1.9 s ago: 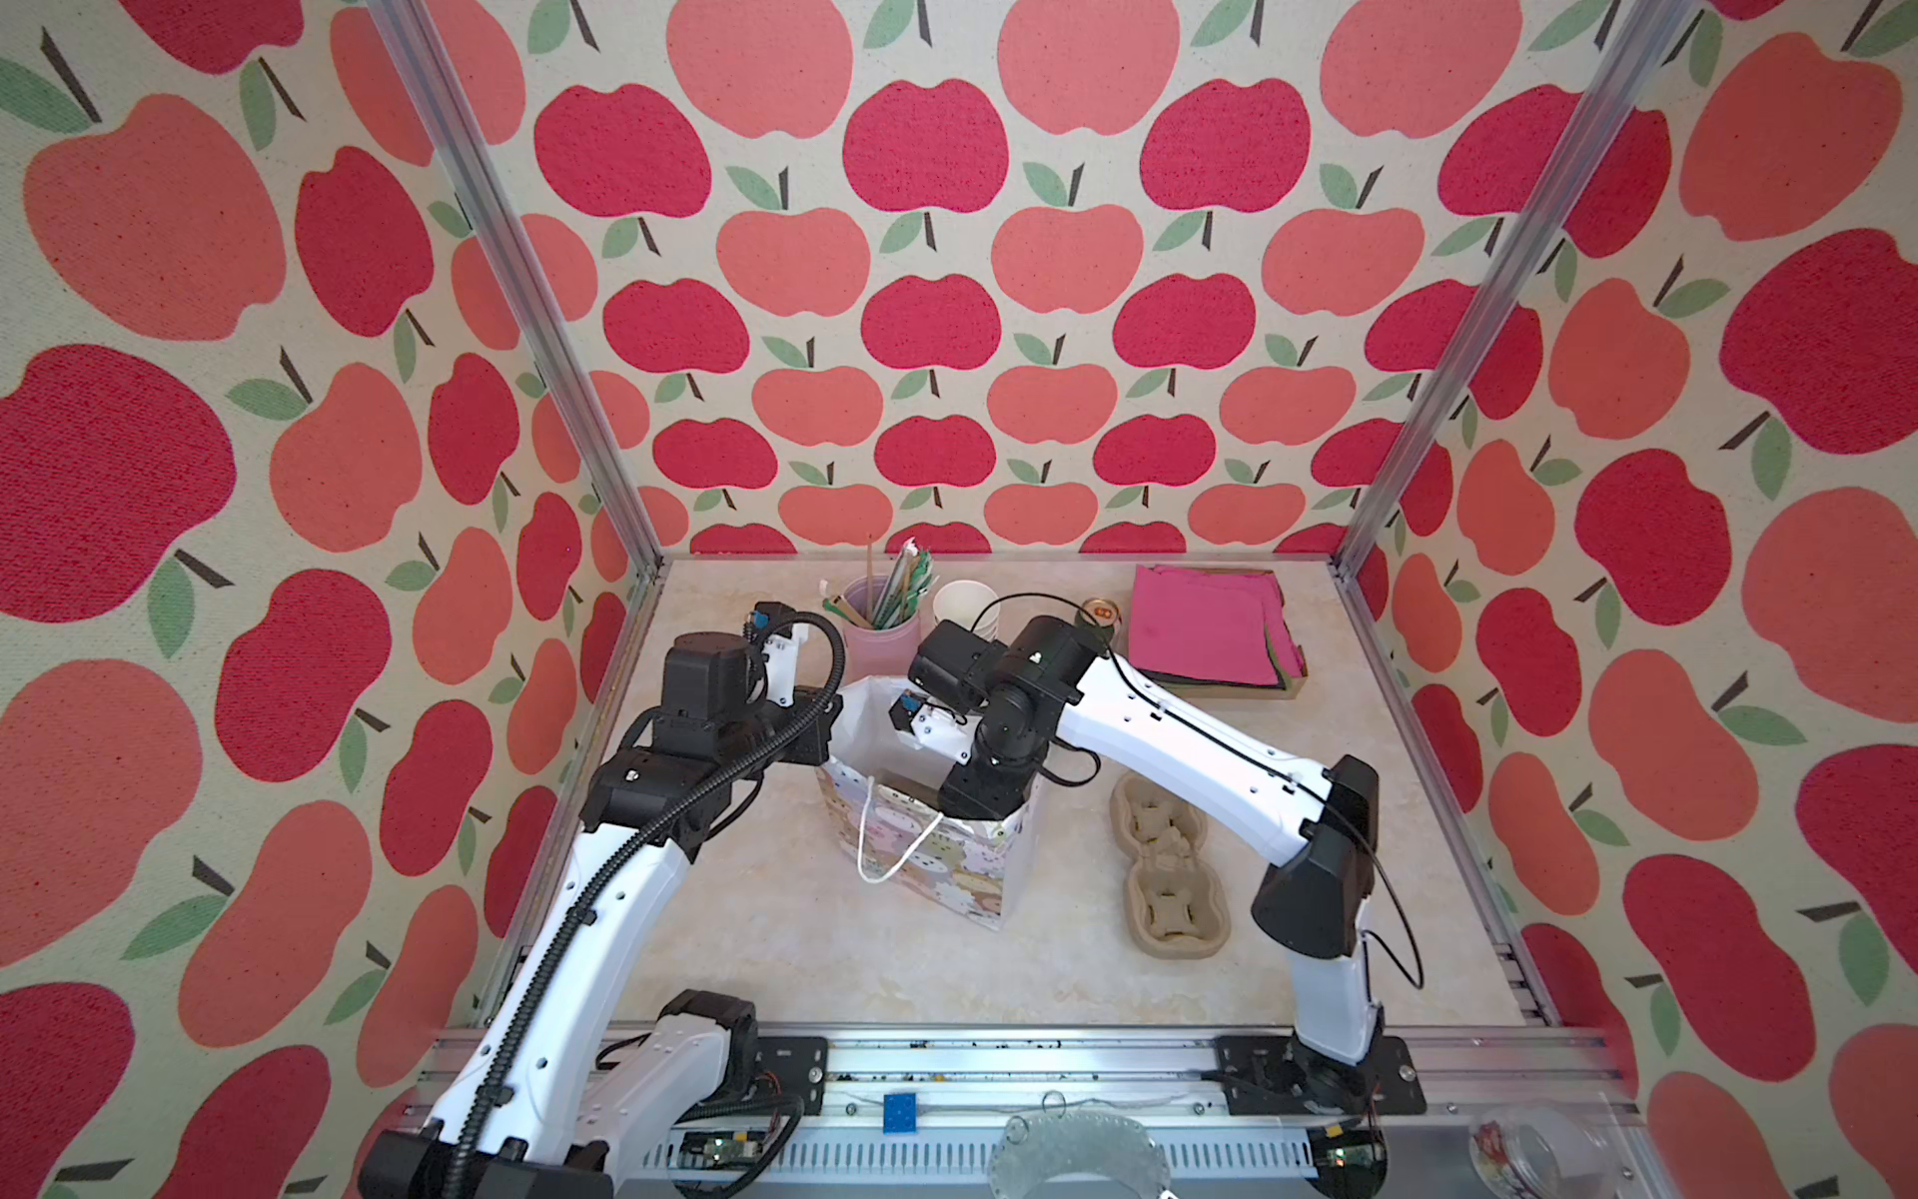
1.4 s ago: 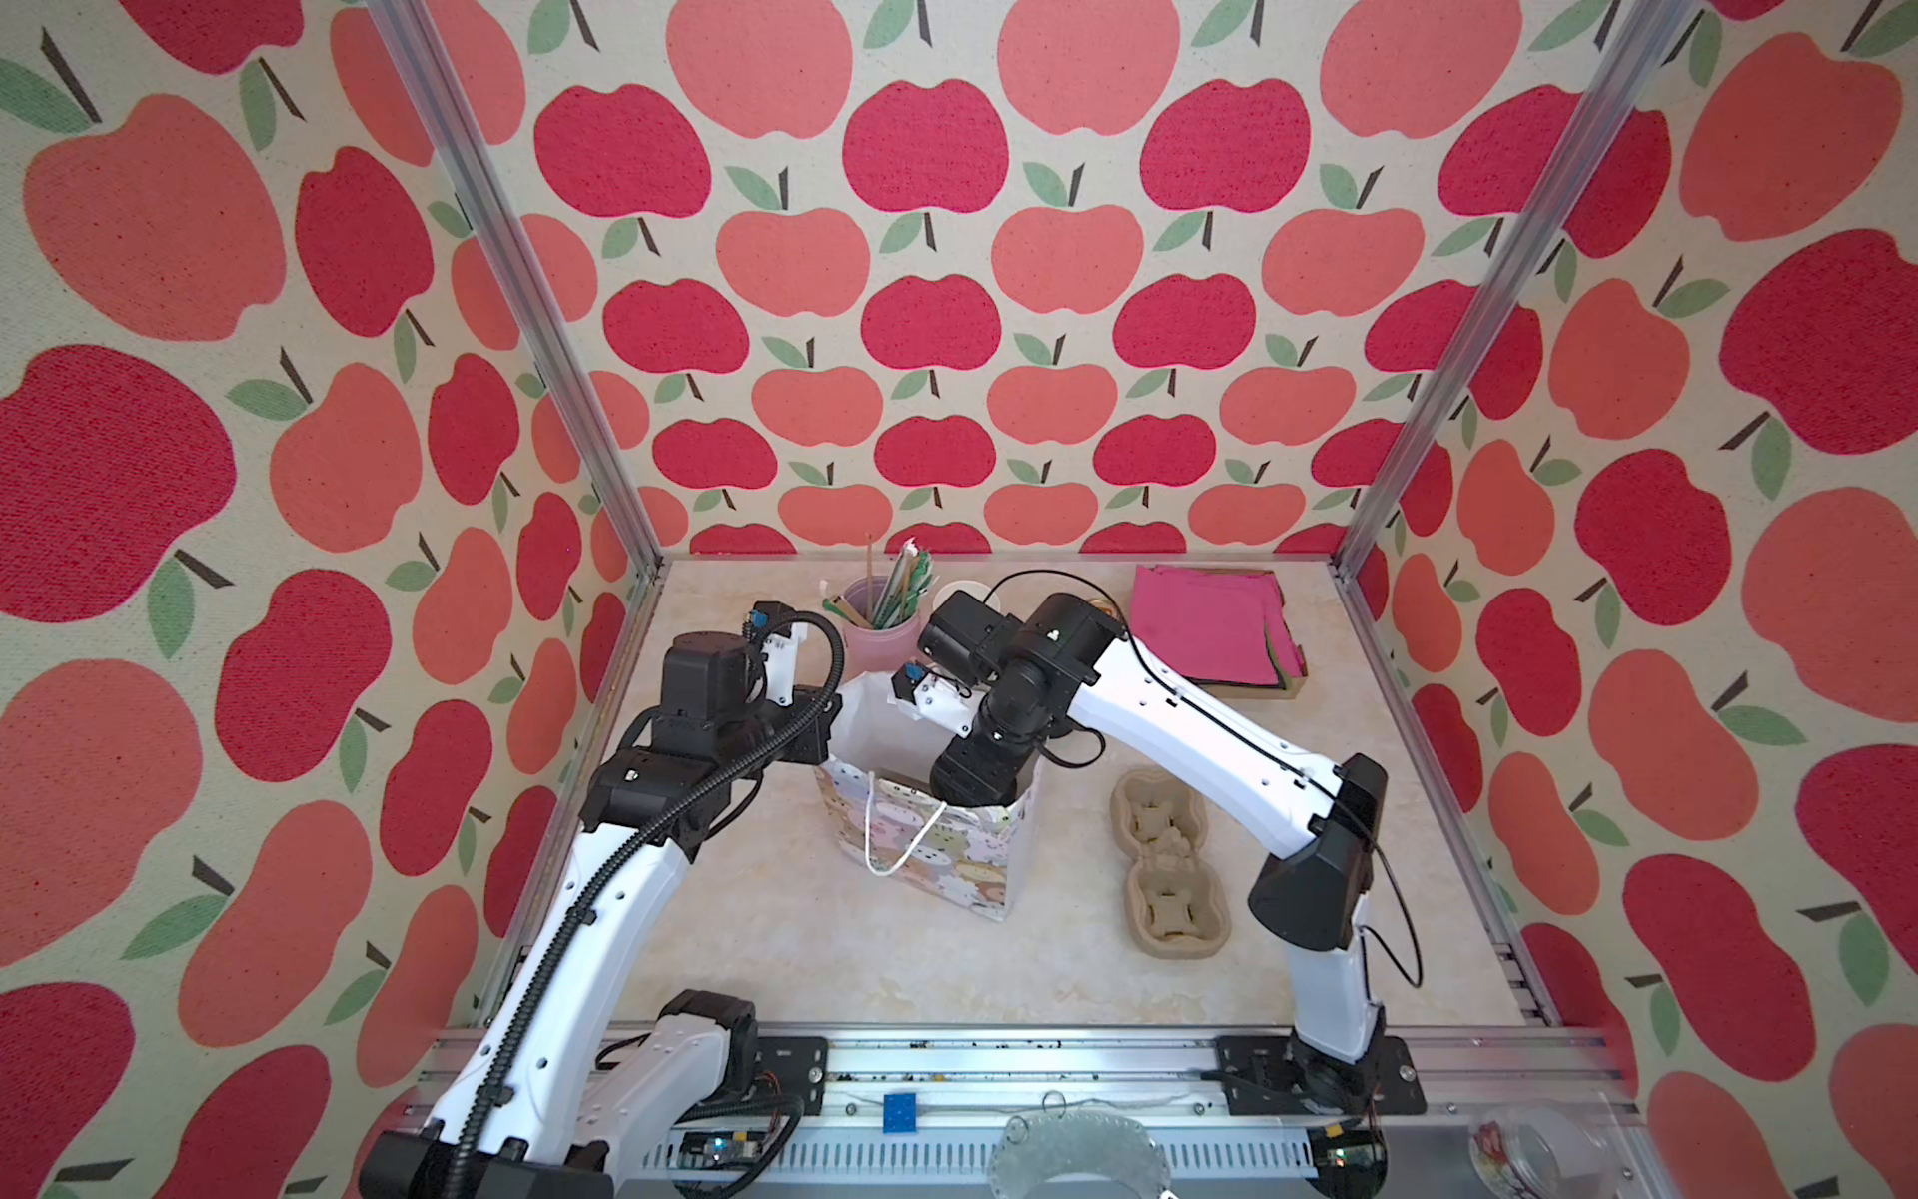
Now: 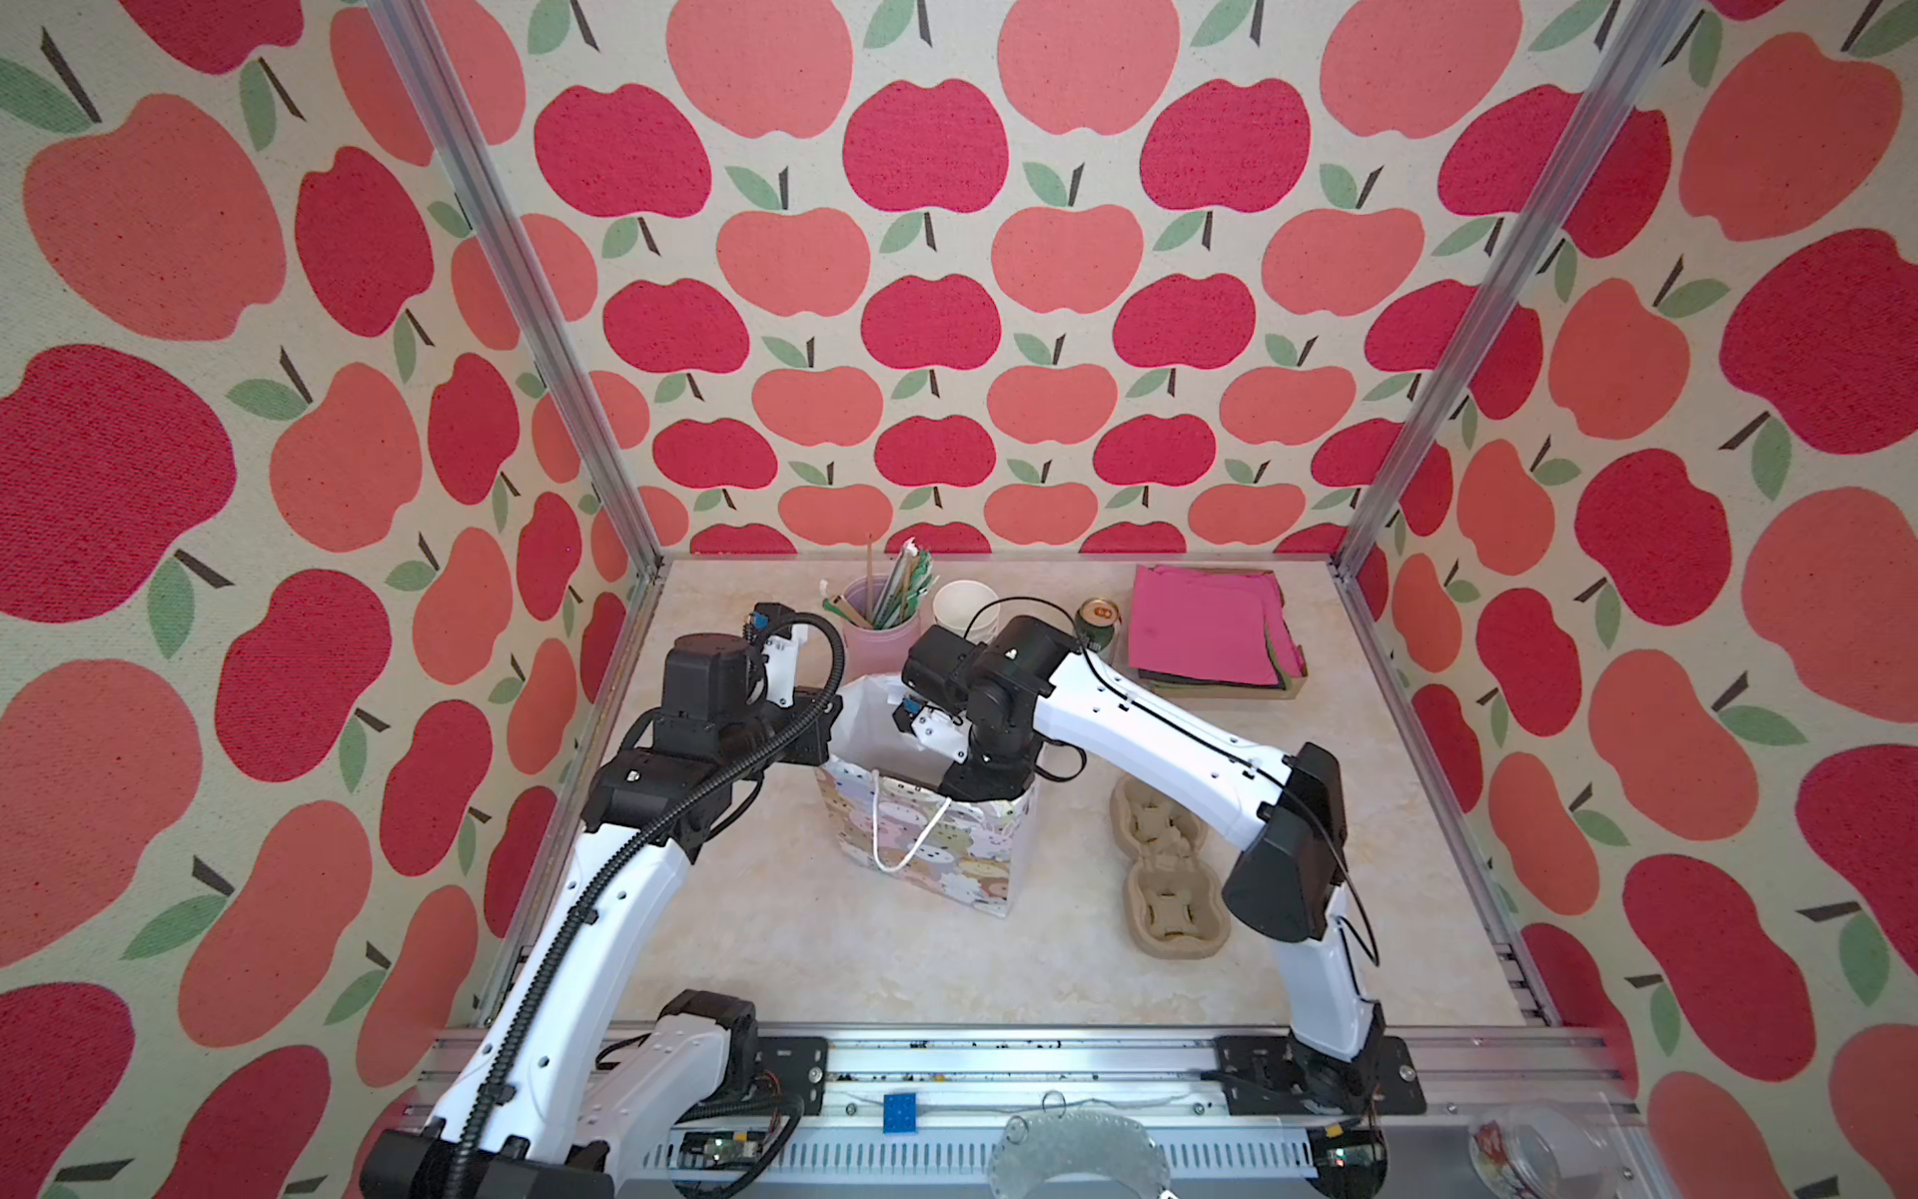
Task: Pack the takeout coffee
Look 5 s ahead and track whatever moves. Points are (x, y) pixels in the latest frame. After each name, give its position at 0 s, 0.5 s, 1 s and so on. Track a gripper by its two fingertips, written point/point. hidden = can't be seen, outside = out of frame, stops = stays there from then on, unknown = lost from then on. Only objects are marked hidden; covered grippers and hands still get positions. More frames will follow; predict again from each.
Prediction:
right gripper: (947, 806)/(998, 821) (949, 813)/(1000, 828) (947, 812)/(999, 827) (934, 792)/(991, 808) (930, 773)/(991, 793) (931, 758)/(996, 781) (936, 761)/(1000, 784) (942, 778)/(1003, 797) (947, 794)/(1003, 812) (947, 805)/(1001, 823) (947, 813)/(1001, 828)

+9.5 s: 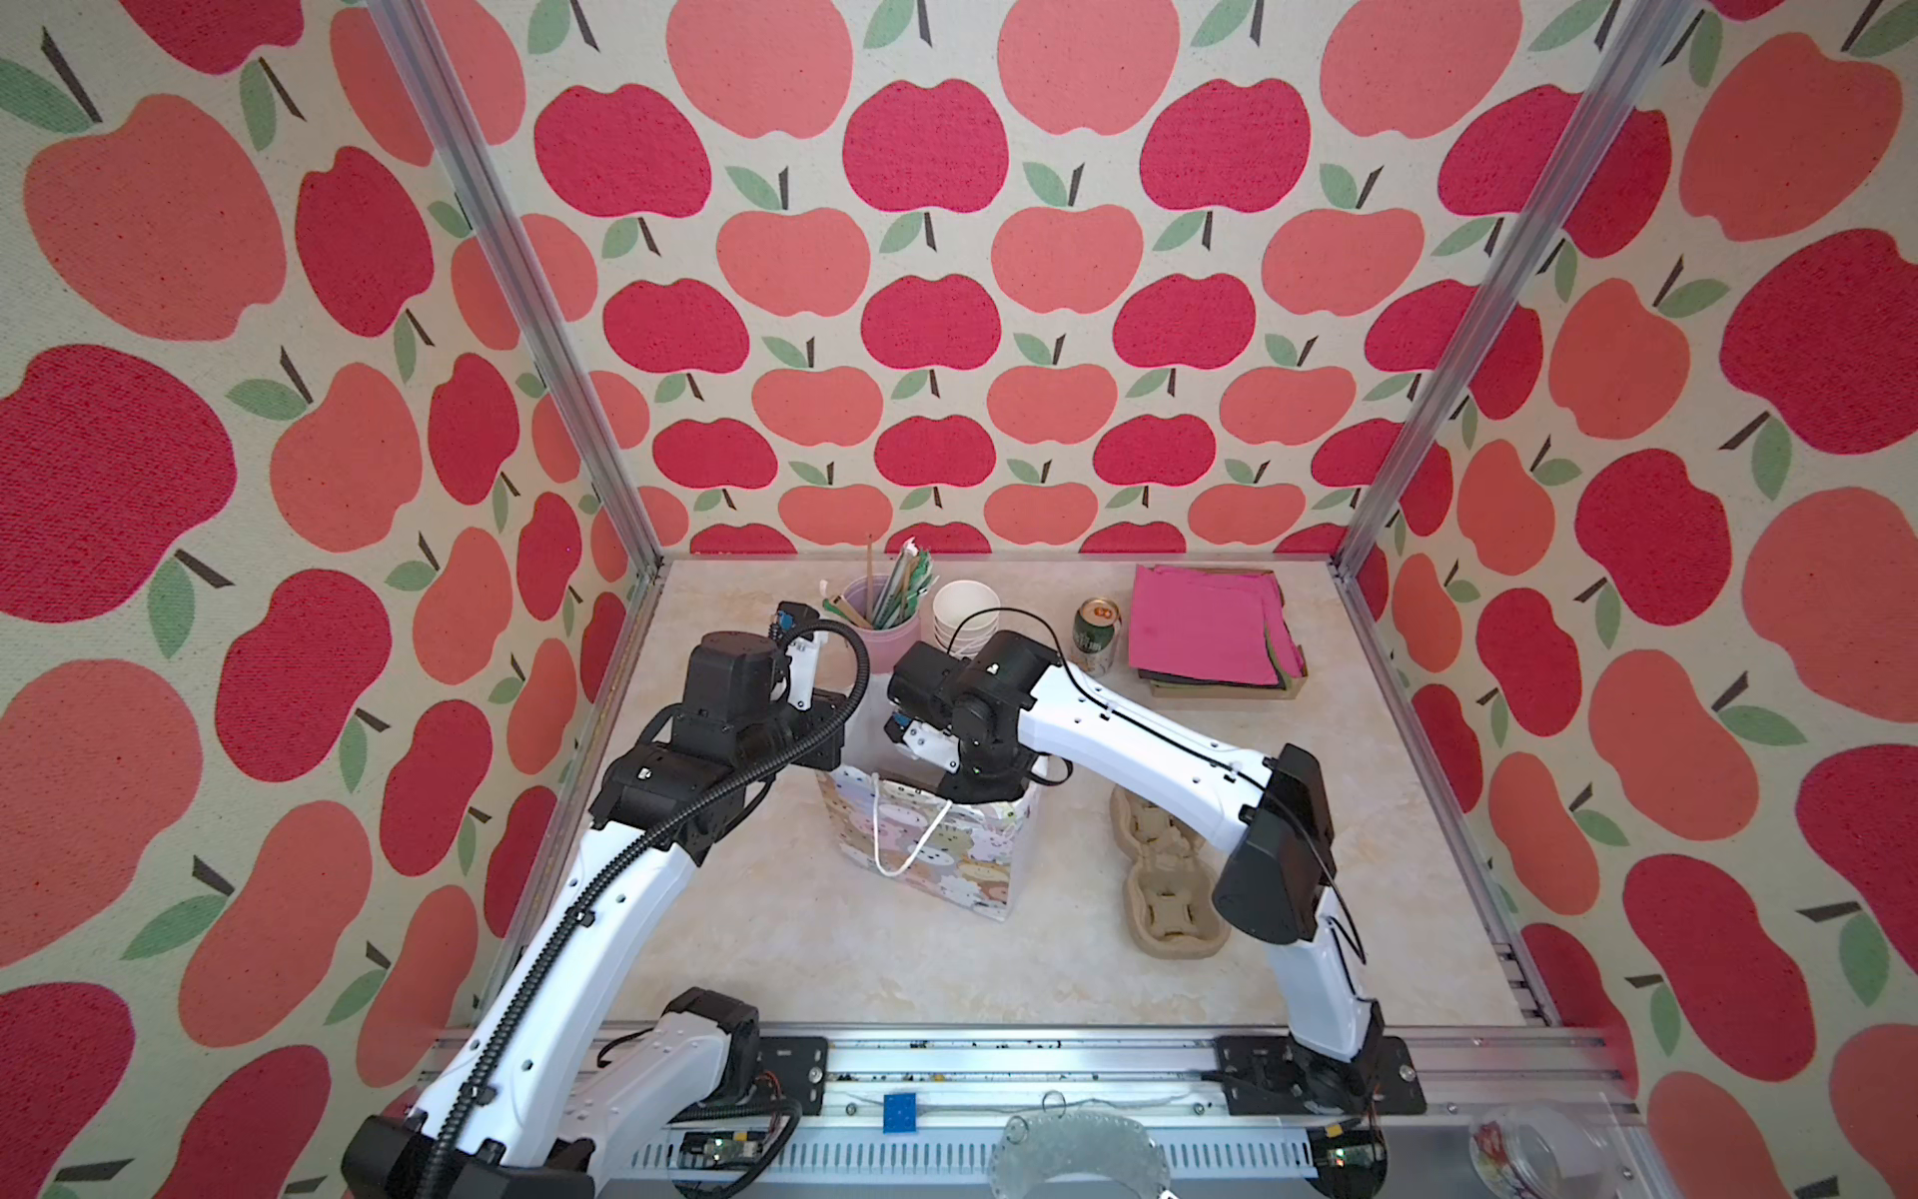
right gripper: (947, 818)/(1001, 833) (947, 818)/(1001, 833) (943, 817)/(998, 833) (937, 816)/(995, 833) (932, 815)/(992, 833) (932, 815)/(992, 833) (940, 818)/(1000, 836) (951, 821)/(1008, 839) (958, 821)/(1015, 839) (959, 811)/(1017, 831) (962, 779)/(1025, 812)

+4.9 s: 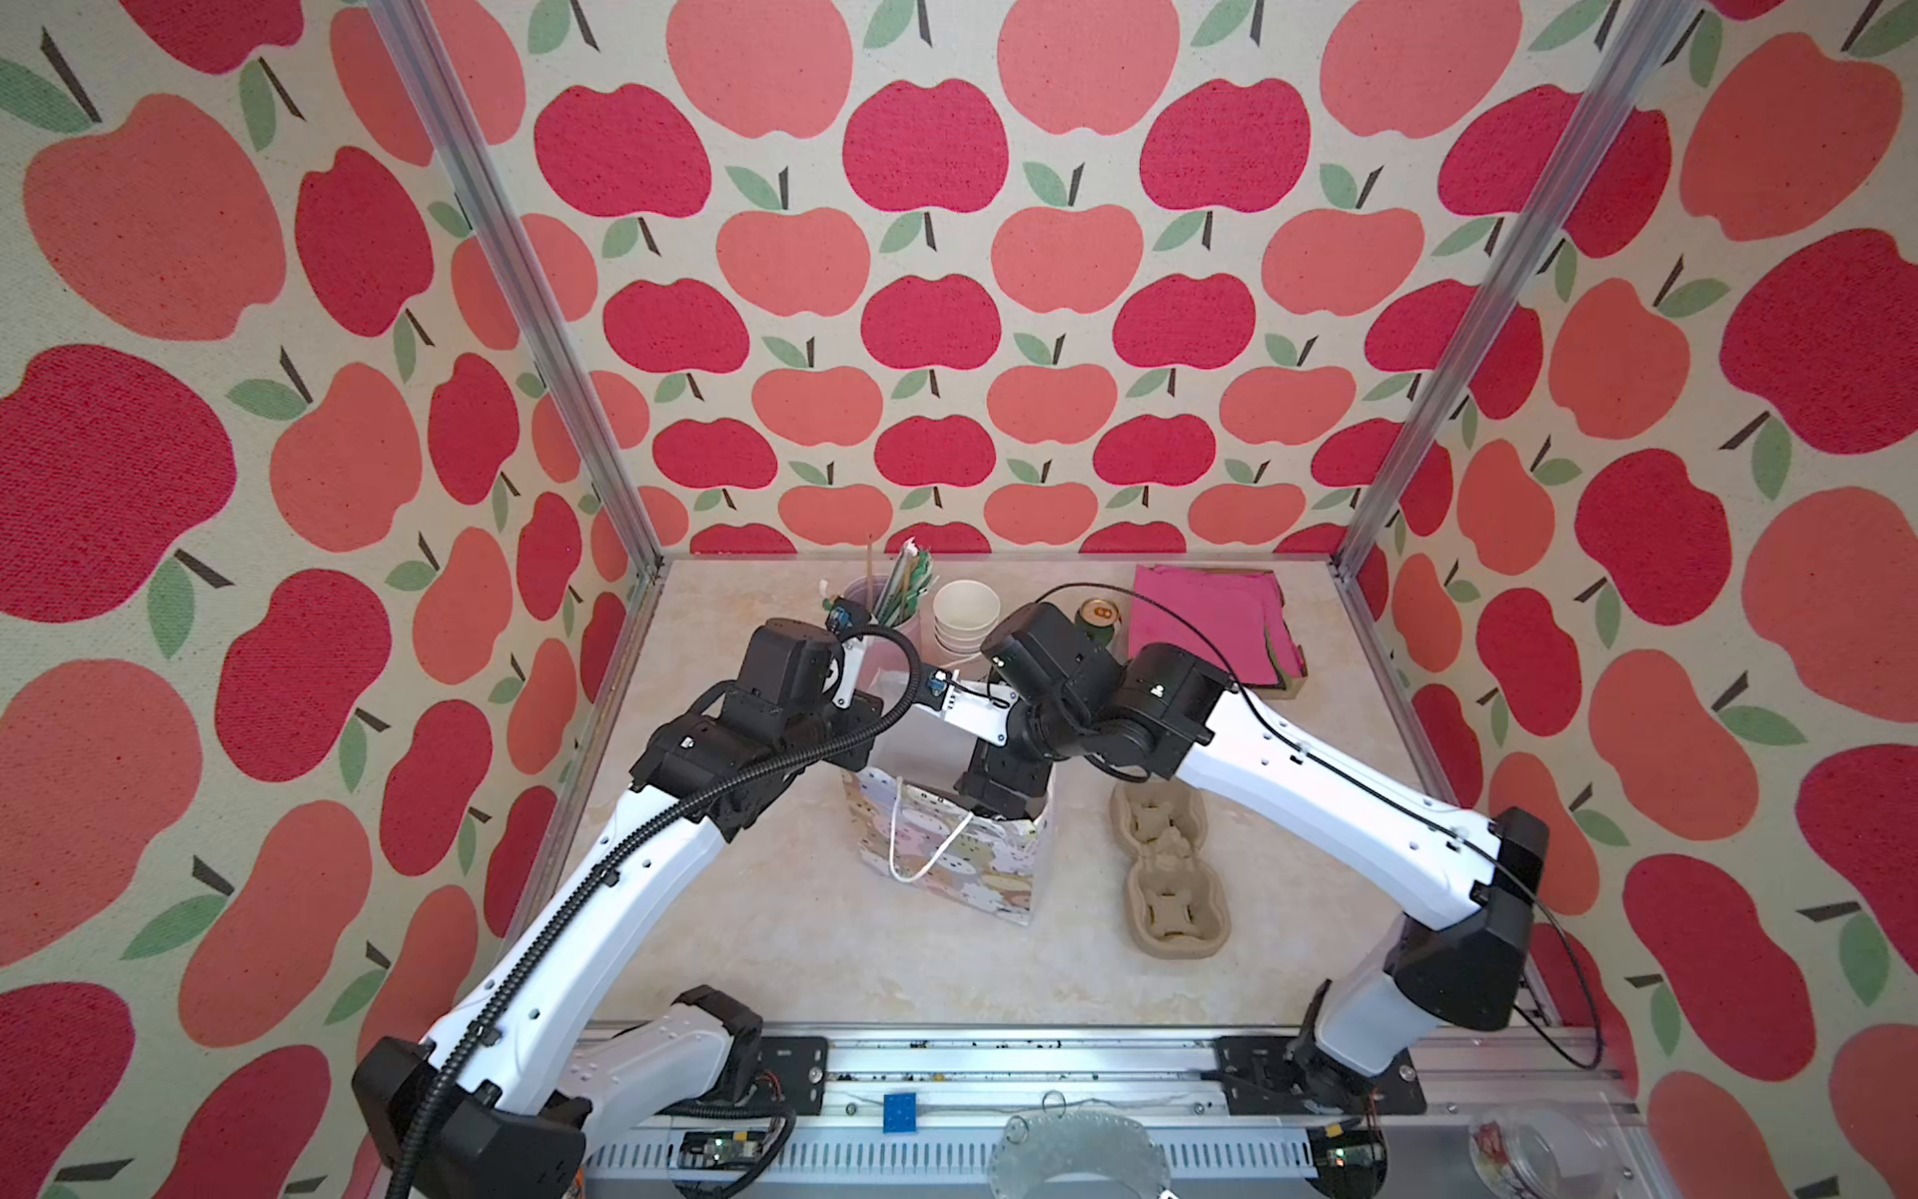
green straw: (893, 597) (893, 597) (893, 597) (893, 597) (893, 597) (893, 597) (892, 597) (891, 597) (890, 597) (879, 568) (849, 534)
left gripper: (884, 725)/(881, 740) (884, 713)/(875, 738) (888, 635)/(874, 667) (886, 566)/(871, 599) (898, 561)/(883, 590) (910, 572)/(898, 594) (908, 576)/(900, 592) (904, 576)/(896, 590) (899, 576)/(893, 588) (878, 549)/(872, 561) (843, 526)/(837, 538)
right gripper: (959, 788)/(1022, 818) (974, 743)/(1039, 788) (1012, 684)/(1062, 742) (1048, 649)/(1087, 709) (1072, 648)/(1109, 705) (1084, 654)/(1120, 709) stops

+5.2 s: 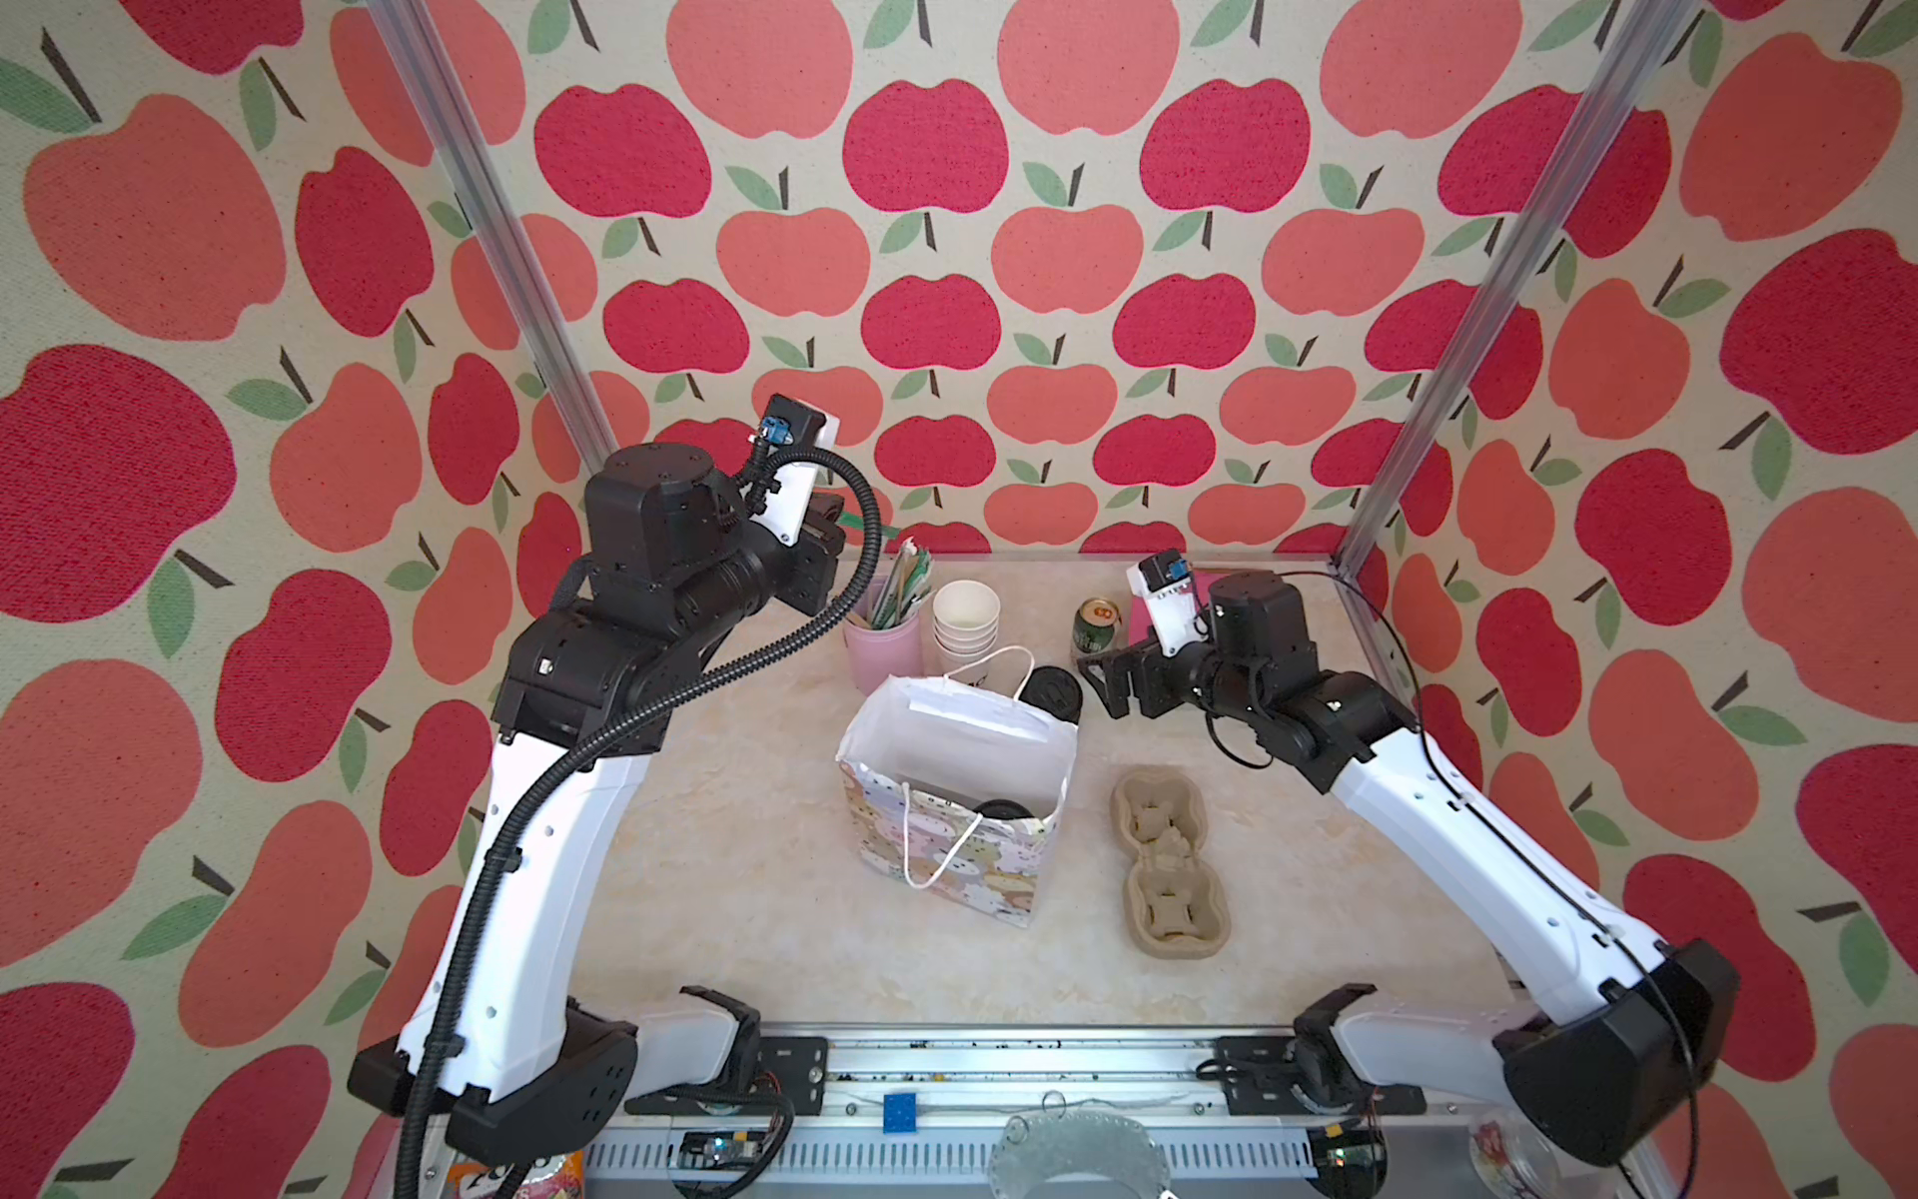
green straw: (833, 522) (842, 561) (863, 629) (863, 653) (878, 646) (883, 666) (896, 710) (921, 734) (943, 760) (947, 782) hidden
left gripper: (830, 522)/(824, 534) (806, 549)/(800, 564) (824, 602)/(818, 614) (836, 629)/(830, 641) (840, 625)/(834, 637) (845, 640)/(839, 652) (871, 673)/(862, 684) (905, 686)/(895, 694) (935, 698)/(915, 708) (953, 695)/(911, 719) (940, 679)/(899, 718)
right gripper: (1082, 662)/(1118, 716) (1082, 662)/(1118, 716) (1082, 662)/(1118, 716) (1082, 662)/(1118, 716) (1082, 662)/(1118, 716) (1082, 663)/(1117, 717) (1082, 666)/(1115, 720) (1082, 668)/(1115, 722) (1083, 668)/(1116, 722) (1085, 668)/(1118, 722) (1135, 651)/(1151, 699)

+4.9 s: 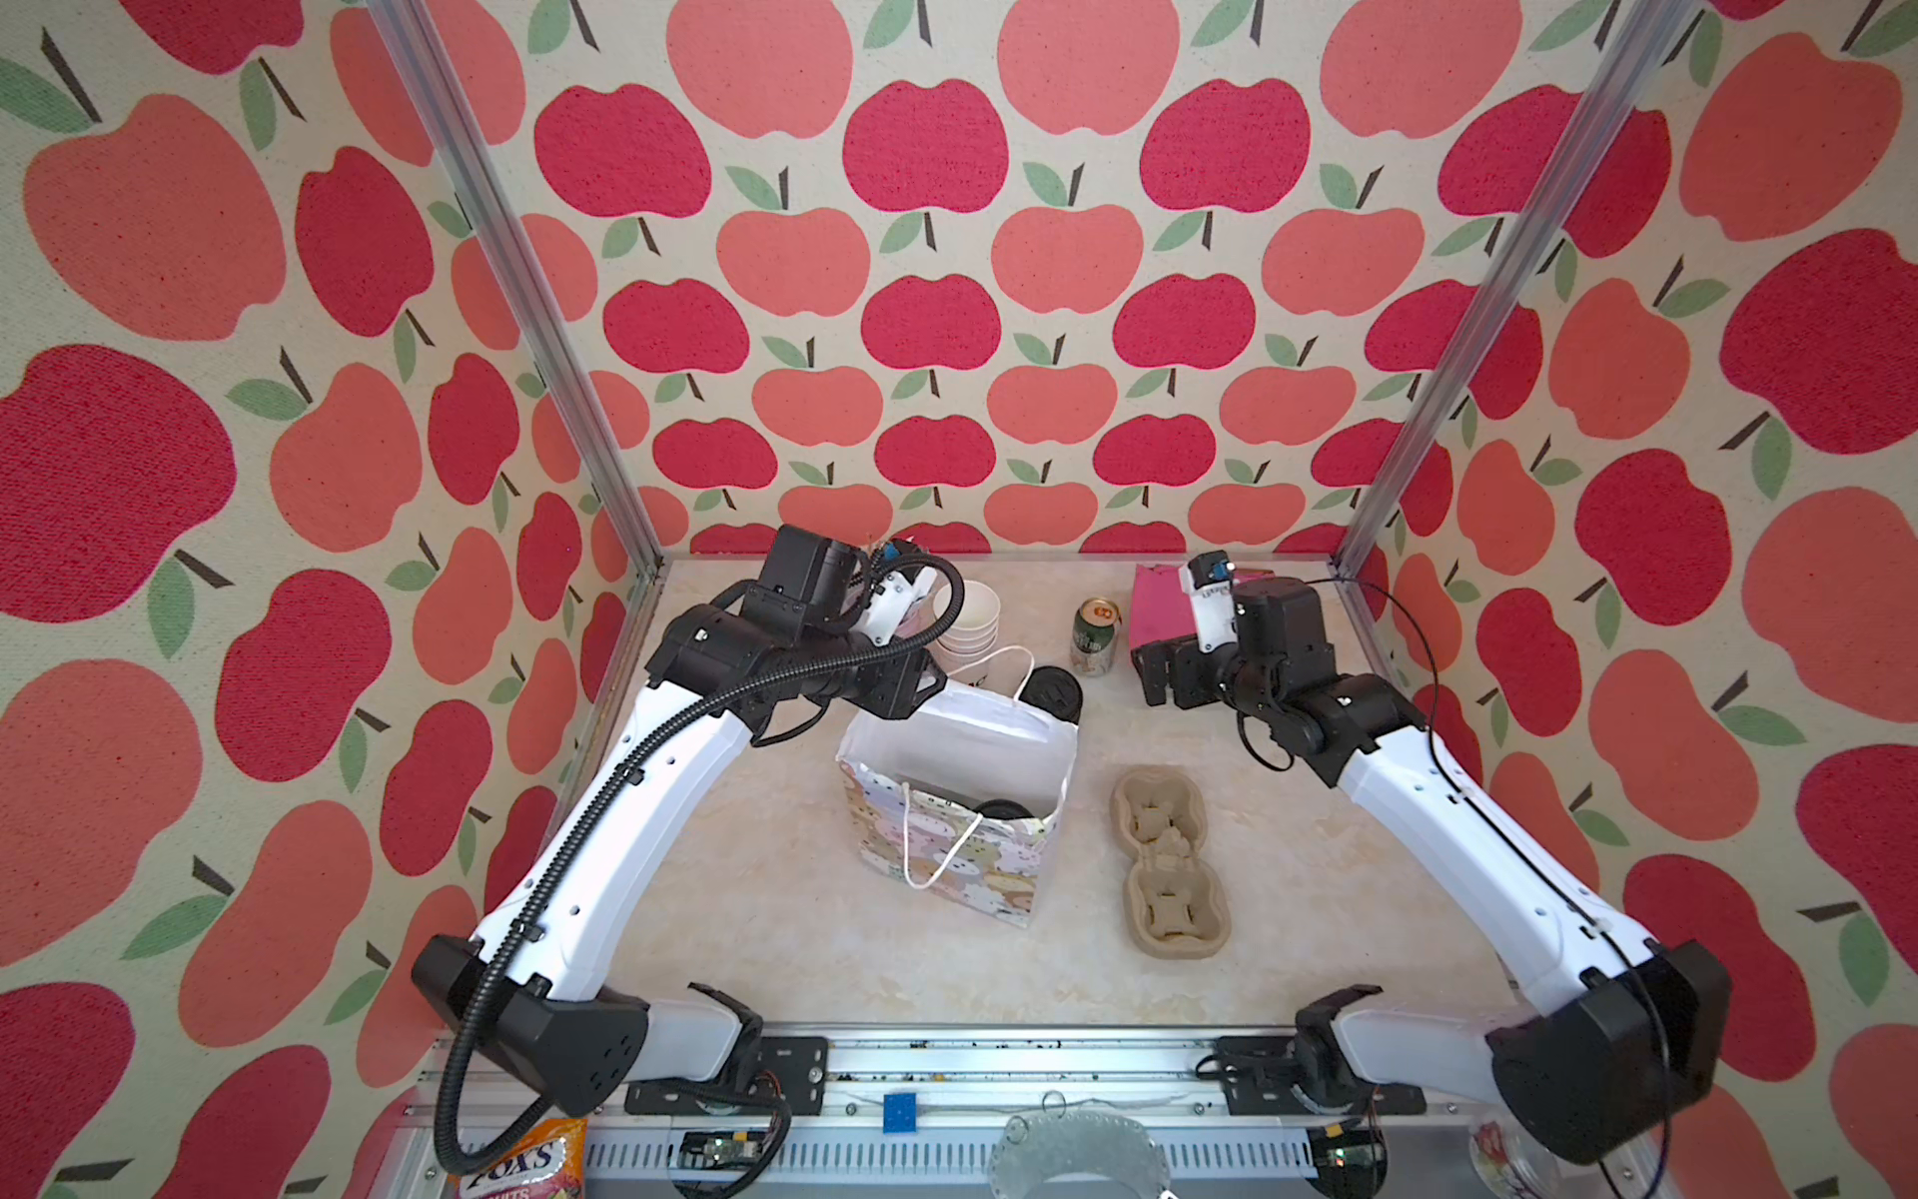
left gripper: (944, 680)/(902, 716) (926, 674)/(887, 725) (902, 677)/(863, 731) stops
right gripper: (1133, 653)/(1154, 704) (1142, 641)/(1142, 677) (1124, 626)/(1136, 671) (1111, 639)/(1121, 675) (1106, 647)/(1118, 680) (1107, 647)/(1119, 680) (1125, 634)/(1134, 667) (1144, 628)/(1150, 658) (1166, 632)/(1169, 653) (1223, 641)/(1220, 656) (1256, 647)/(1253, 662)

